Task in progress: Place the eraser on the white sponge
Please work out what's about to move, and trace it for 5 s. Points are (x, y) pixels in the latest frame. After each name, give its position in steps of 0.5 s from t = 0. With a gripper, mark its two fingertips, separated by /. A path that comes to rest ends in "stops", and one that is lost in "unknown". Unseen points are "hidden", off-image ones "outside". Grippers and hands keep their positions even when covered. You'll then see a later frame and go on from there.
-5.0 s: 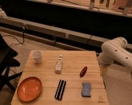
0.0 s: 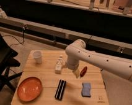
robot's right gripper: (76, 78)/(63, 70) (75, 79)/(61, 71) (74, 79)/(60, 73) (73, 80)/(59, 74) (72, 81)/(58, 75) (72, 82)/(58, 77) (72, 82)/(58, 78) (71, 83)/(58, 79) (72, 83)/(58, 80) stops

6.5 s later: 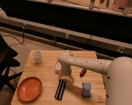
black striped eraser: (60, 90) (60, 90) (60, 90) (62, 88) (64, 86) (66, 83) (67, 81) (69, 79) (71, 80) (73, 81) (75, 81)
robot's right gripper: (73, 83)/(59, 80) (72, 86)/(59, 83) (66, 86)/(61, 85) (64, 85)/(63, 85) (64, 85)/(64, 85) (67, 75)/(66, 75) (69, 73)/(68, 73) (73, 74)/(72, 74) (75, 76)/(75, 75) (77, 77)/(76, 76) (82, 78)/(81, 78)

